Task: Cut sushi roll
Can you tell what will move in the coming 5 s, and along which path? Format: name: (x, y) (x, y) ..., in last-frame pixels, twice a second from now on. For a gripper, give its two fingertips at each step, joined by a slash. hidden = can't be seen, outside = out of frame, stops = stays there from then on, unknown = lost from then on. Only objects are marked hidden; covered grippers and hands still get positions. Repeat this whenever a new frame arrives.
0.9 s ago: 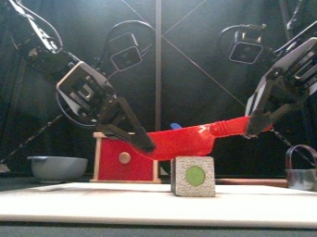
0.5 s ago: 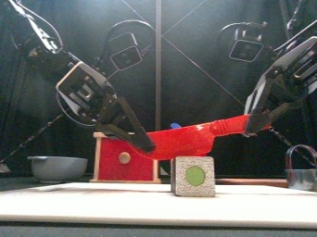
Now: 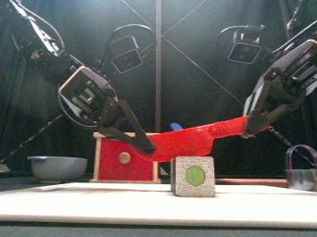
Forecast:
red plastic knife: (195, 139) (195, 146) (191, 165) (193, 134) (201, 139) (201, 139) (200, 138) (201, 149) (204, 151) (209, 135) (213, 139)
left gripper: (153, 152)/(150, 149) (151, 159)/(148, 156) (147, 174)/(145, 169) (150, 141)/(147, 139) (152, 149)/(149, 146) (153, 149)/(150, 146) (151, 148)/(149, 145) (151, 161)/(148, 157) (153, 162)/(150, 159) (156, 145)/(152, 142) (155, 150)/(152, 146)
right gripper: (248, 134)/(244, 134) (250, 142)/(246, 142) (241, 168)/(238, 166) (246, 136)/(241, 136) (263, 139)/(256, 140) (263, 139)/(256, 141) (262, 138)/(254, 139) (264, 151)/(256, 151) (268, 153)/(261, 153) (275, 136)/(268, 137) (286, 141)/(277, 142)

